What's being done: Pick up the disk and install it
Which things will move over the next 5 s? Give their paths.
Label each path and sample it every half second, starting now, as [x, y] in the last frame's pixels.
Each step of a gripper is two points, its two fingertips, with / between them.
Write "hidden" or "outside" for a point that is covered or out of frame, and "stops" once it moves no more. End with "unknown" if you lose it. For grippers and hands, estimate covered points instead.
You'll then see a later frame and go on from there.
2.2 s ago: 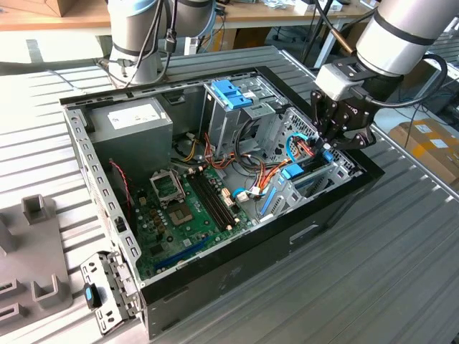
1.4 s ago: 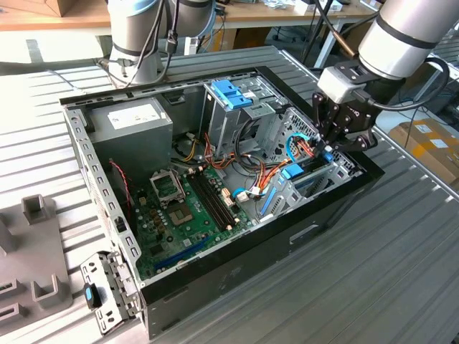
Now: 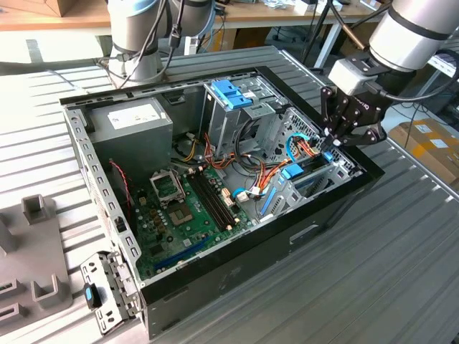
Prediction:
gripper: [330, 146]/[330, 146] [332, 143]/[332, 144] [332, 143]/[333, 143] [333, 143]/[333, 143] [332, 143]/[333, 143] [328, 138]/[338, 148] [326, 134]/[338, 148] [319, 134]/[331, 147] [315, 133]/[327, 146] stops

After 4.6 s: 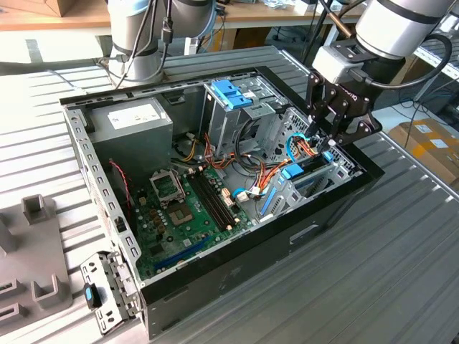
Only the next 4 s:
gripper: [313, 134]/[325, 147] [314, 135]/[326, 149] [316, 137]/[328, 151] [317, 139]/[329, 153] [317, 140]/[329, 154] [317, 141]/[329, 154] [319, 144]/[326, 152] stops

